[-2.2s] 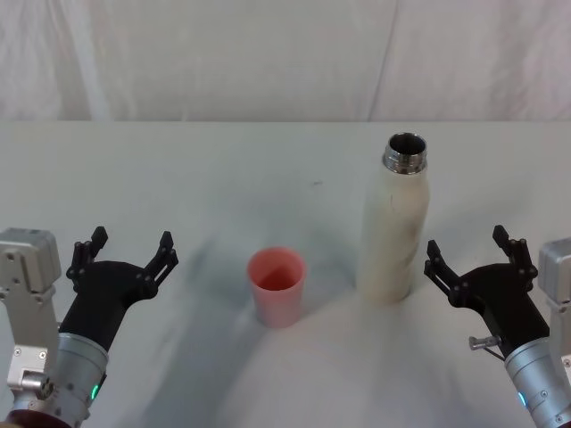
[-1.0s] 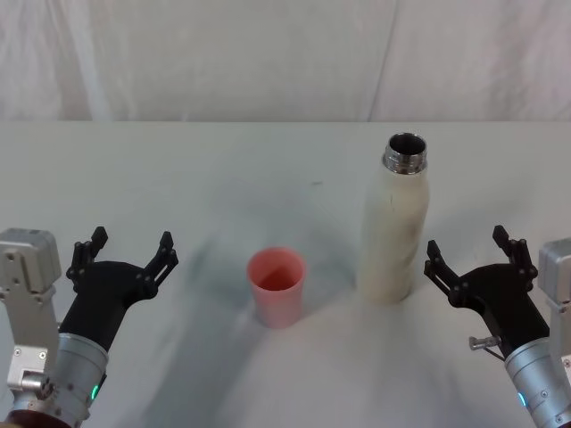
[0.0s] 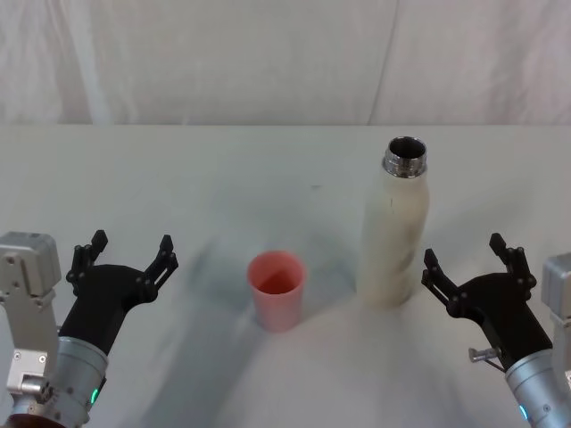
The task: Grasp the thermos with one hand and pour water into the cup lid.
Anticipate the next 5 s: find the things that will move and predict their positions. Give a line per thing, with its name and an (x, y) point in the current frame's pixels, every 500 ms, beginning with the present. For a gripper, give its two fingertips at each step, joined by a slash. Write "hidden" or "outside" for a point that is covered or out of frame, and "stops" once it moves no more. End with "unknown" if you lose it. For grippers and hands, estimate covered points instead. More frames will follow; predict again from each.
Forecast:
robot's right gripper: (428, 245)/(490, 231) (411, 254)/(472, 237) (395, 263)/(453, 244) (381, 265)/(438, 245) (372, 253)/(428, 233) (371, 243)/(427, 224) (366, 237)/(421, 217) (361, 227)/(415, 209) stops

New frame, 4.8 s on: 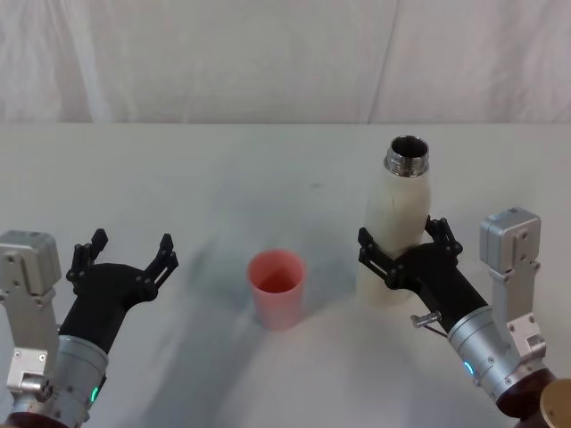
cream thermos bottle: (394, 225) (395, 223) (395, 222) (395, 222) (394, 220) (391, 205) (389, 200) (390, 194) (391, 189) (383, 193) (368, 201)
robot's right gripper: (360, 226)/(414, 207) (362, 225)/(413, 208) (362, 225)/(413, 207) (362, 225)/(413, 207) (360, 223)/(411, 204) (357, 208)/(408, 185) (352, 212)/(402, 182) (354, 209)/(405, 175) (358, 208)/(407, 168) (355, 221)/(397, 173) (347, 232)/(383, 180)

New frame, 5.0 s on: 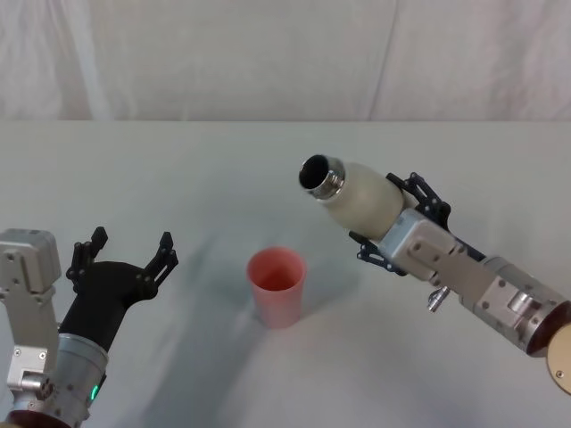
cream thermos bottle: (368, 201) (366, 206) (355, 220) (356, 225) (363, 221) (370, 218) stops
robot's right gripper: (347, 232)/(383, 180) (344, 230)/(375, 176) (330, 245)/(353, 190) (331, 252)/(349, 197) (341, 247)/(356, 194) (348, 245)/(360, 194) stops

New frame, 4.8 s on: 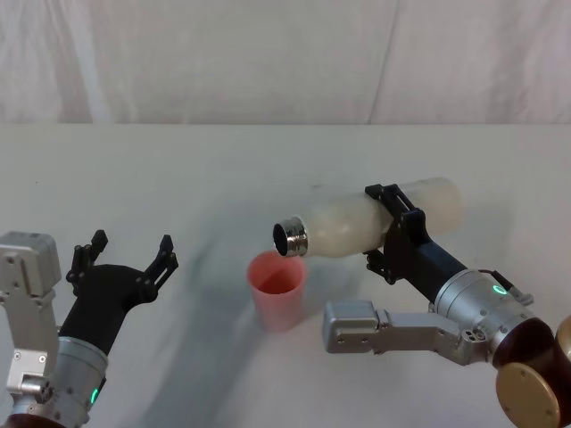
cream thermos bottle: (370, 218) (370, 217) (369, 215) (371, 212) (373, 211) stops
robot's right gripper: (350, 244)/(360, 193) (349, 244)/(357, 193) (350, 244)/(355, 194) (351, 242)/(355, 192) (354, 240)/(358, 190) stops

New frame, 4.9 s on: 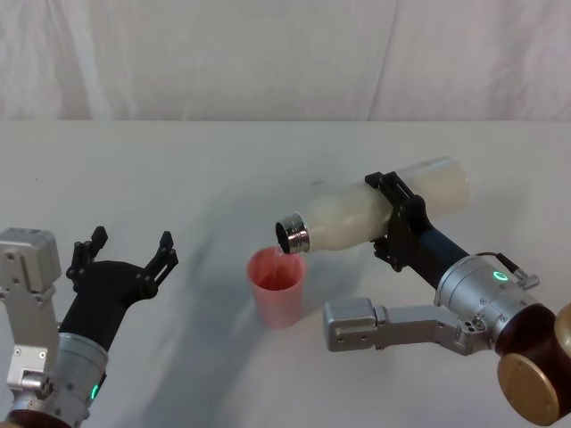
cream thermos bottle: (376, 206) (371, 210) (367, 214) (366, 215) (375, 206) (384, 197) (392, 191) (399, 190) (403, 189) (404, 189) (410, 192)
robot's right gripper: (356, 236)/(360, 187) (356, 237)/(360, 187) (349, 239)/(358, 189) (340, 239)/(361, 187) (343, 236)/(375, 185) (349, 225)/(390, 178) (361, 211)/(410, 171) (367, 208)/(418, 171) (369, 206)/(420, 173) (369, 205)/(420, 173) (379, 196)/(430, 170)

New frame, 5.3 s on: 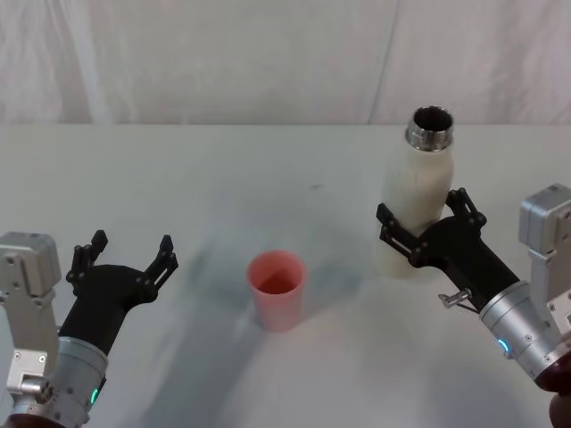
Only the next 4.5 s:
cream thermos bottle: (415, 194) (400, 205) (390, 208) (386, 209) (386, 210) (387, 213) stops
robot's right gripper: (380, 199)/(431, 176) (366, 211)/(415, 186) (356, 217)/(404, 191) (353, 218)/(400, 192) (352, 218)/(400, 193) (352, 219)/(402, 192) (352, 220)/(402, 193) (357, 224)/(407, 199) (365, 229)/(415, 204) (366, 235)/(417, 209)

